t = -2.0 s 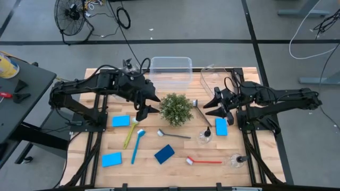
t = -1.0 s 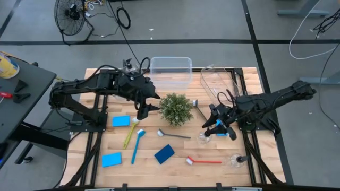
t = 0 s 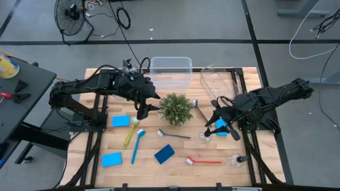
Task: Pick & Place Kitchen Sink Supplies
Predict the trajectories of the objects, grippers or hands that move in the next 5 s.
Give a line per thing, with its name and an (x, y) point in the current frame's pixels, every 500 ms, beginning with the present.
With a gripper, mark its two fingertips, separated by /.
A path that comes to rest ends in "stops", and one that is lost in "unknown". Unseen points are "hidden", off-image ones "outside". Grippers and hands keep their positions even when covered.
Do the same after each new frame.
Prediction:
robot's left gripper: (160, 99)/(159, 109) (159, 99)/(159, 109) (159, 99)/(159, 109) (159, 98)/(159, 108) (159, 101)/(158, 111) (144, 108)/(144, 118) (138, 110)/(138, 120) (130, 106)/(131, 115) (121, 110)/(122, 118) (121, 112)/(122, 120) (127, 109)/(126, 117)
robot's right gripper: (209, 134)/(205, 127) (208, 135)/(204, 128) (208, 135)/(204, 128) (212, 141)/(209, 134) (215, 141)/(212, 135) (215, 140)/(212, 134) (215, 140)/(212, 133) (214, 136)/(211, 129) stops

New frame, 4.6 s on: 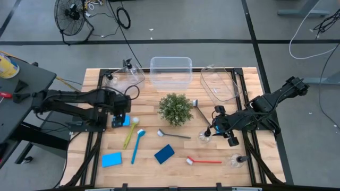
blue sponge: (121, 121) (121, 121) (121, 121) (121, 121) (121, 121) (121, 121) (120, 121) (120, 121) (120, 121) (127, 111) (140, 92)
robot's left gripper: (123, 111)/(123, 120) (127, 109)/(126, 117) (126, 112)/(130, 118) (125, 115)/(131, 117) (124, 117)/(129, 119) (126, 118)/(131, 119) (126, 119)/(130, 120) (128, 120)/(128, 120) (128, 121)/(128, 121) (132, 118)/(132, 118) (142, 99)/(142, 99)
robot's right gripper: (212, 136)/(210, 129) (211, 136)/(209, 129) (212, 136)/(209, 129) (212, 136)/(209, 129) (212, 136)/(209, 129) (212, 136)/(209, 129) (212, 136)/(209, 129) (210, 133)/(208, 126) (210, 133)/(208, 126) (209, 131)/(206, 124) (207, 129)/(205, 122)

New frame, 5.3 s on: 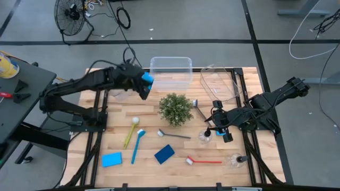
blue sponge: (147, 80) (153, 64) (158, 62) (160, 64) (161, 65) (161, 65) (162, 64) (163, 63) (171, 64) (173, 77) (173, 95)
robot's left gripper: (152, 83)/(152, 83) (156, 68)/(156, 68) (161, 67)/(161, 67) (163, 70)/(163, 70) (163, 69)/(163, 70) (163, 70)/(163, 70) (164, 68)/(164, 69) (164, 68)/(164, 68) (171, 65)/(171, 65) (167, 79)/(167, 79) (166, 95)/(166, 95)
robot's right gripper: (207, 129)/(205, 122) (205, 125)/(204, 118) (205, 124)/(204, 117) (205, 123)/(204, 116) (204, 123)/(204, 116) (204, 123)/(204, 116) (204, 123)/(204, 116) (204, 123)/(204, 116) (203, 111)/(204, 104) (195, 108)/(196, 101) (190, 101)/(191, 94)

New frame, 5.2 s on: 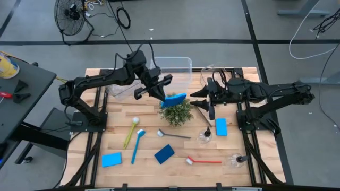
blue sponge: (174, 101) (175, 104) (176, 106) (178, 108) (181, 104) (188, 98) (207, 80) (216, 71) (218, 76) (216, 79) (213, 79)
robot's left gripper: (166, 102)/(166, 102) (168, 108)/(168, 108) (168, 108)/(168, 108) (169, 107)/(169, 107) (176, 99)/(169, 104) (175, 81)/(169, 86) (175, 66)/(171, 71) (175, 66)/(172, 71) (175, 65)/(172, 70) (175, 65)/(172, 70) (175, 69)/(172, 74)
robot's right gripper: (190, 102)/(190, 95) (185, 111)/(183, 103) (181, 113)/(179, 106) (181, 110)/(180, 109) (181, 109)/(181, 108) (191, 100)/(191, 100) (208, 82)/(208, 82) (220, 76)/(220, 76) (223, 73)/(225, 72) (220, 75)/(226, 71) (216, 87)/(221, 82)

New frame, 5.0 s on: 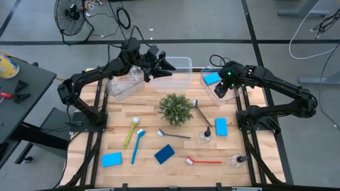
robot's left gripper: (175, 70)/(172, 75) (174, 88)/(169, 91) (165, 107)/(159, 108) (162, 91)/(156, 93) (147, 83)/(142, 87) (135, 89)/(137, 93) (126, 97)/(131, 100) (124, 106)/(129, 111) (126, 115)/(131, 120) (128, 121)/(133, 124) (127, 125)/(133, 128)
robot's right gripper: (215, 88)/(220, 83) (211, 98)/(214, 93) (211, 103)/(213, 97) (209, 102)/(211, 96) (209, 101)/(211, 96) (209, 100)/(211, 94) (209, 99)/(212, 93) (208, 99)/(211, 93) (207, 98)/(210, 92) stops

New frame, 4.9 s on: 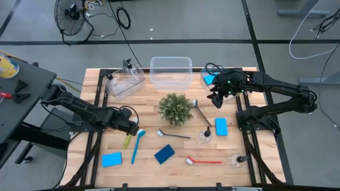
yellow-green dish brush: (131, 132) (131, 132) (131, 132) (132, 133) (133, 133) (134, 131) (138, 114) (152, 83) (163, 66) (166, 69) (168, 75)
robot's left gripper: (126, 125)/(132, 128) (128, 126)/(134, 129) (129, 128)/(134, 131) (130, 130)/(134, 132) (131, 132)/(133, 133) (131, 132)/(132, 133) (136, 111)/(137, 112) (152, 82)/(153, 83) (164, 63)/(165, 65) (166, 62)/(167, 65) (163, 59)/(167, 67)

